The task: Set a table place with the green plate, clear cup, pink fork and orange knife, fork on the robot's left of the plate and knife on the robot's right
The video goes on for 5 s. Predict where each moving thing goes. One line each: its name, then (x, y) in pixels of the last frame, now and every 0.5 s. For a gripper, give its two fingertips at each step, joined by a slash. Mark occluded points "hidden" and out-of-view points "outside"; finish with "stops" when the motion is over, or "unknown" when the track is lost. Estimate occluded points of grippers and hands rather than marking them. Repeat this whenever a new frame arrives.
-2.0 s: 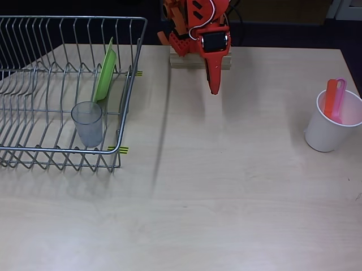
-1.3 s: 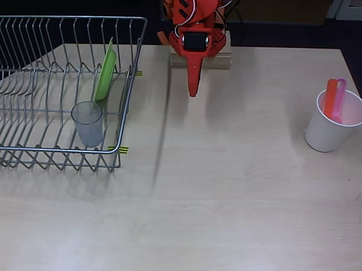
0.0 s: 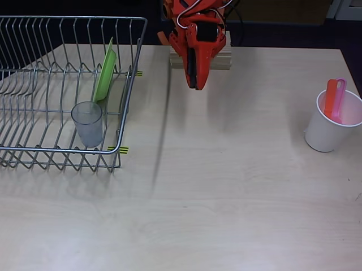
green plate: (105, 71) (105, 71) (105, 71) (105, 71) (105, 71) (105, 71) (100, 66) (92, 53) (91, 41) (125, 43) (167, 49)
red gripper: (199, 89)/(192, 88) (175, 51)/(173, 47) (142, 33)/(156, 36) (107, 20)/(140, 34) (104, 36)/(127, 44) (100, 48)/(116, 51) (93, 40)/(107, 45) (81, 27)/(94, 31) (80, 12)/(92, 16) (117, 6)/(130, 8) (165, 2)/(176, 2)

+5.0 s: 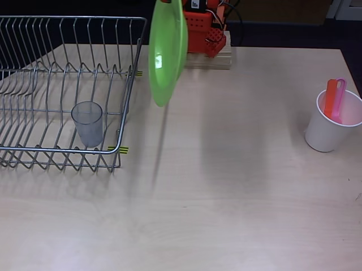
green plate: (167, 49) (224, 104) (213, 132) (211, 154) (214, 159) stops
red gripper: (165, 2)/(176, 2) (223, 71)/(236, 68) (217, 108)/(229, 104) (230, 139)/(245, 130) (232, 143)/(249, 135) (238, 135)/(250, 129) (196, 85)/(200, 80) (129, 73)/(135, 65) (67, 94)/(88, 75) (72, 129)/(99, 100) (68, 134)/(94, 106)

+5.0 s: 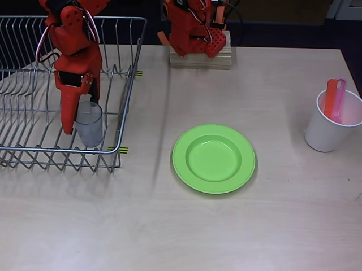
green plate: (214, 159) (214, 159) (214, 159) (214, 159) (214, 159) (214, 159) (214, 159) (214, 157) (214, 148) stops
clear cup: (88, 124) (89, 121) (86, 112) (106, 91) (184, 163) (215, 201) (215, 197) (215, 193) (217, 185) stops
red gripper: (68, 134)/(94, 106) (75, 130)/(92, 107) (71, 118)/(87, 97) (100, 80)/(108, 65) (182, 164)/(173, 136) (209, 214)/(213, 180) (205, 211)/(216, 179) (201, 205)/(217, 175) (200, 200)/(218, 169) (201, 201)/(222, 164) (229, 158)/(242, 131)

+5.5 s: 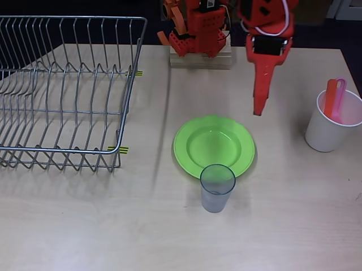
pink fork: (336, 110) (336, 110) (336, 110) (336, 110) (335, 110) (335, 110) (335, 110) (335, 110) (335, 110) (334, 107) (337, 100)
red gripper: (257, 115)/(261, 98) (283, 107)/(287, 92) (309, 100)/(312, 85) (323, 96)/(328, 82) (322, 100)/(328, 84) (329, 103)/(331, 86) (335, 103)/(335, 85) (340, 101)/(337, 85) (339, 100)/(336, 86) (338, 95)/(335, 85) (344, 87)/(340, 80)

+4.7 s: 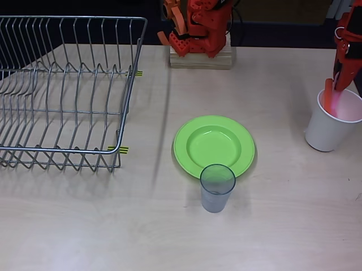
pink fork: (333, 105) (342, 95) (356, 84) (336, 99) (292, 143) (282, 158) (271, 160) (267, 155) (267, 153) stops
red gripper: (338, 91)/(335, 85) (349, 81)/(346, 75) (361, 65)/(359, 63) (342, 78)/(334, 77) (296, 124)/(287, 122) (282, 138)/(275, 137) (269, 141)/(263, 138) (265, 138)/(259, 134) (266, 140)/(259, 131) (269, 143)/(260, 129) (249, 145)/(265, 128)

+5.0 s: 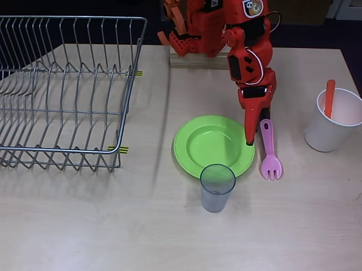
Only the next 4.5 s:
pink fork: (270, 152) (274, 152) (276, 155) (277, 158) (277, 157) (273, 163) (265, 181) (266, 178) (267, 175) (269, 172)
red gripper: (249, 145)/(265, 128) (244, 137)/(275, 126) (242, 141)/(283, 131) (243, 146)/(288, 136) (243, 145)/(290, 134) (242, 143)/(290, 133) (243, 145)/(287, 134) (251, 148)/(281, 139) (259, 152)/(275, 144) (266, 155)/(268, 150)

